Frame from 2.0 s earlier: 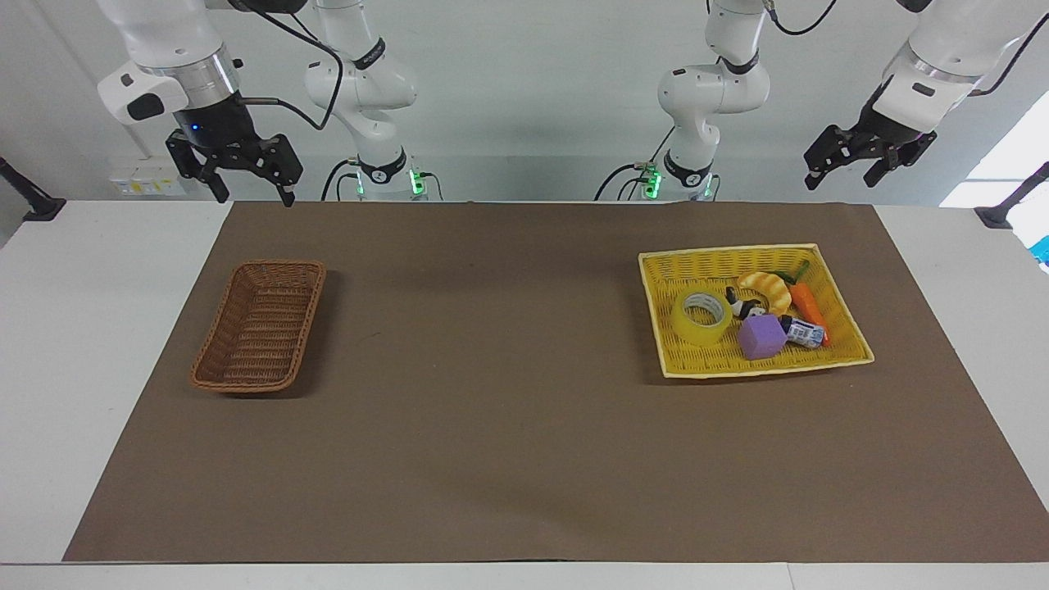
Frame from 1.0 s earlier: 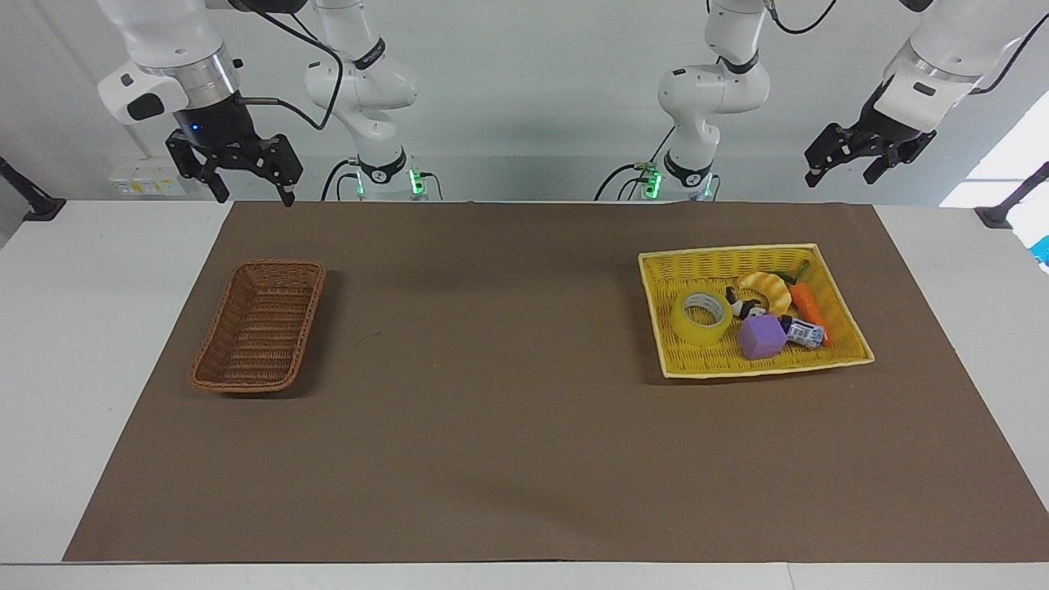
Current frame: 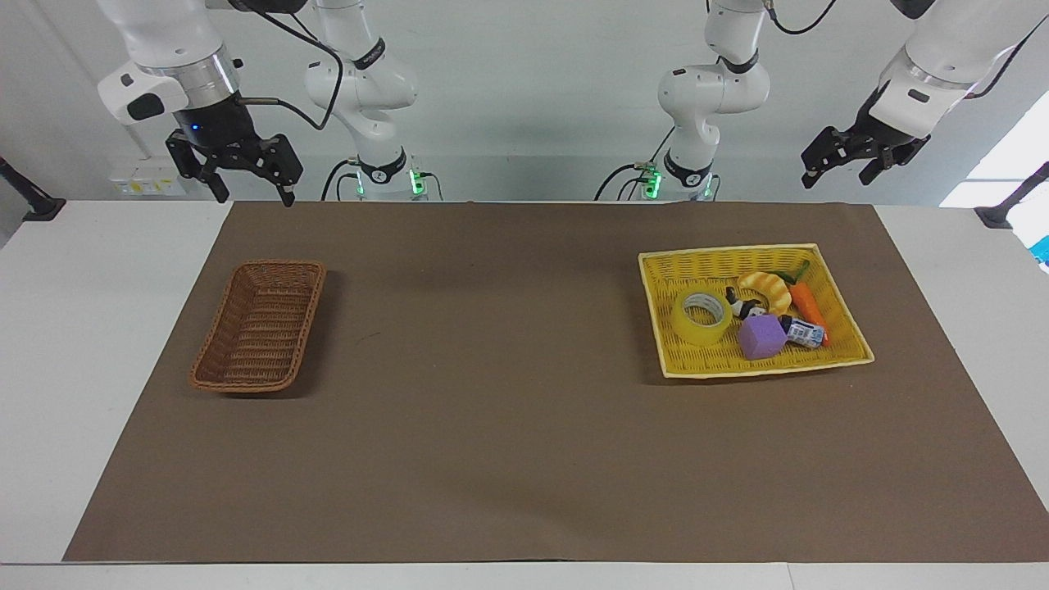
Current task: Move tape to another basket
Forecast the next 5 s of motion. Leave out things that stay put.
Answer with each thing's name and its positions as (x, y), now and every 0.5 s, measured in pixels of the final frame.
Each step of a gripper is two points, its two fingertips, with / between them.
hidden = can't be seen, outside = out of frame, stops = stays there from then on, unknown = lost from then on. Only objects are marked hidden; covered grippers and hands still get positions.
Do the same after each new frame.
robot's left gripper: (809, 184)/(862, 181) (796, 201)/(848, 198) (773, 235)/(819, 225) (776, 248)/(815, 232) (754, 273)/(790, 258) (721, 288)/(756, 274) (703, 311)/(735, 294) (700, 312)/(722, 300) (702, 309)/(721, 299) (708, 305)/(718, 300) (709, 300)/(719, 295)

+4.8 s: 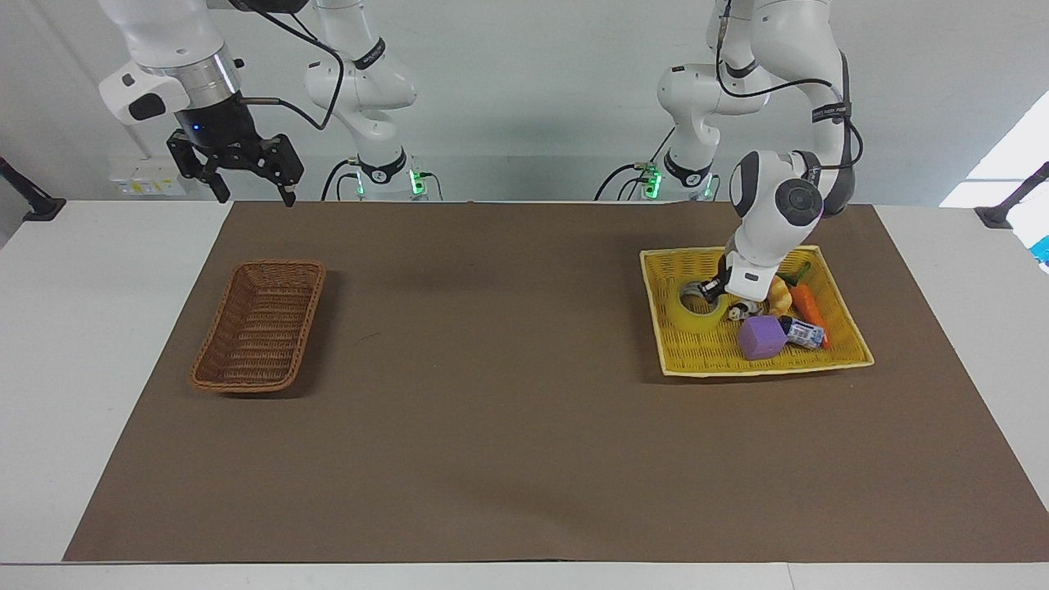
yellow tape roll: (695, 303) (708, 302) (721, 305) (695, 302) (631, 290) (577, 286) (542, 282) (527, 275) (511, 269) stops
robot's left gripper: (708, 301)/(717, 296) (720, 296)/(730, 291) (735, 302)/(747, 299) (714, 301)/(725, 299) (648, 292)/(659, 292) (587, 288)/(598, 288) (556, 285)/(567, 285) (537, 274)/(548, 275) (526, 269)/(537, 269) (525, 268)/(536, 268) (518, 257)/(546, 258)
robot's right gripper: (228, 198)/(289, 202) (230, 197)/(292, 200) (301, 228)/(353, 221) (392, 252)/(440, 243) (454, 264)/(496, 253) (504, 290)/(544, 280) (497, 288)/(534, 269) (493, 284)/(530, 261) (495, 286)/(523, 269) (506, 280)/(518, 273) (505, 282)/(511, 279)

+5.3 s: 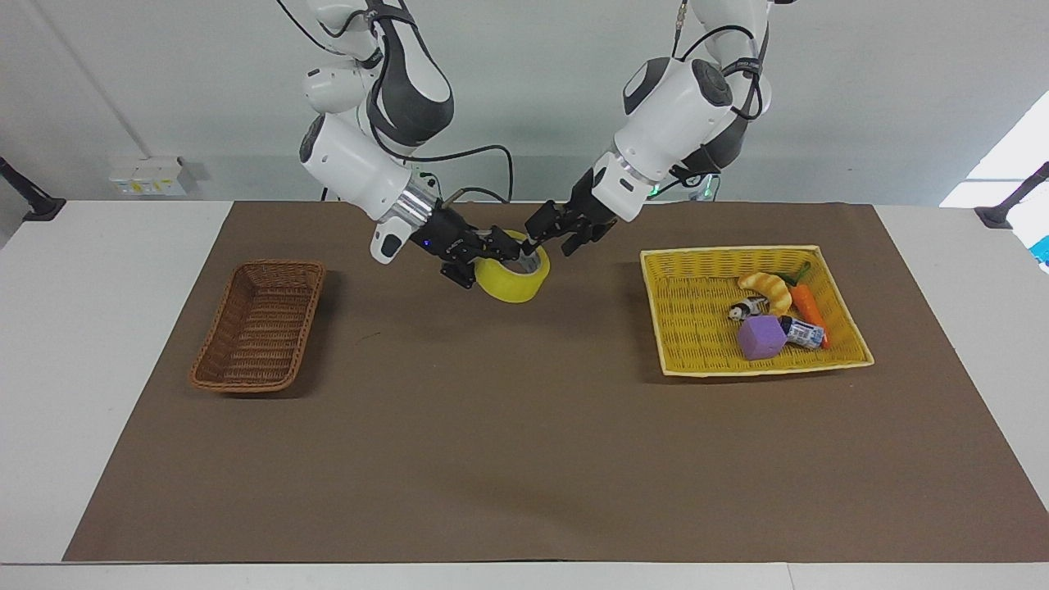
yellow tape roll: (511, 267) (448, 282) (355, 304) (264, 319) (262, 324) (259, 333) (259, 340) (246, 346) stops
robot's left gripper: (527, 251)/(563, 252) (620, 265)/(648, 256) (706, 273)/(740, 260) (783, 253)/(831, 249) (801, 216)/(858, 216) stops
robot's right gripper: (508, 280)/(510, 279) (493, 288)/(493, 288) (359, 315)/(359, 315) (257, 327)/(257, 327) (264, 334)/(264, 334) (259, 336)/(267, 334) (229, 334)/(250, 329) (205, 304)/(242, 303) (222, 265)/(275, 271) (218, 223)/(274, 230) (211, 204)/(267, 210)

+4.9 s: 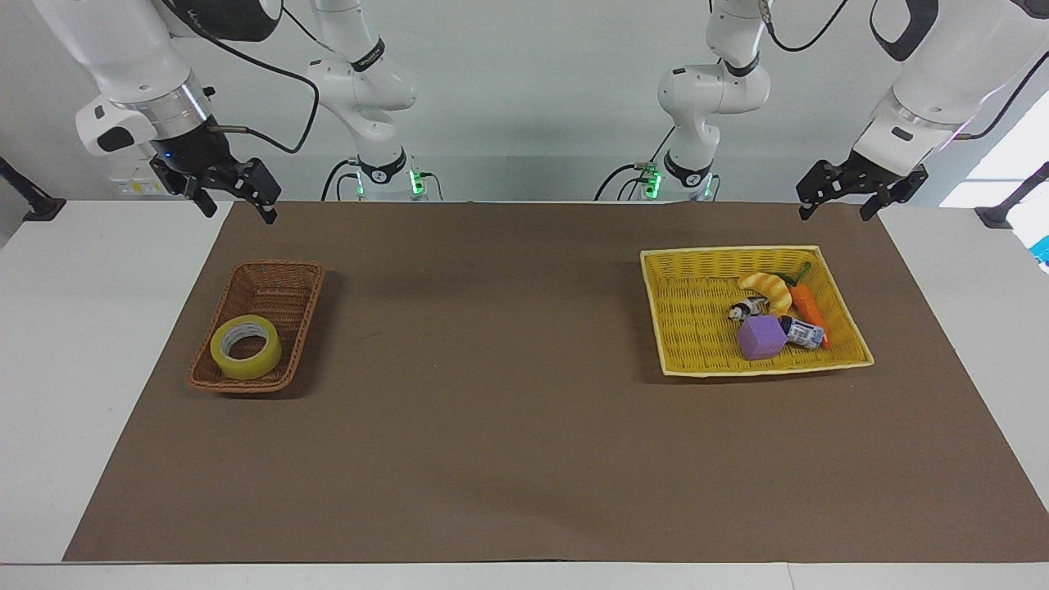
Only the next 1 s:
robot's right gripper: (215, 213)/(271, 219) (205, 186)/(261, 192) (199, 174)/(256, 181)

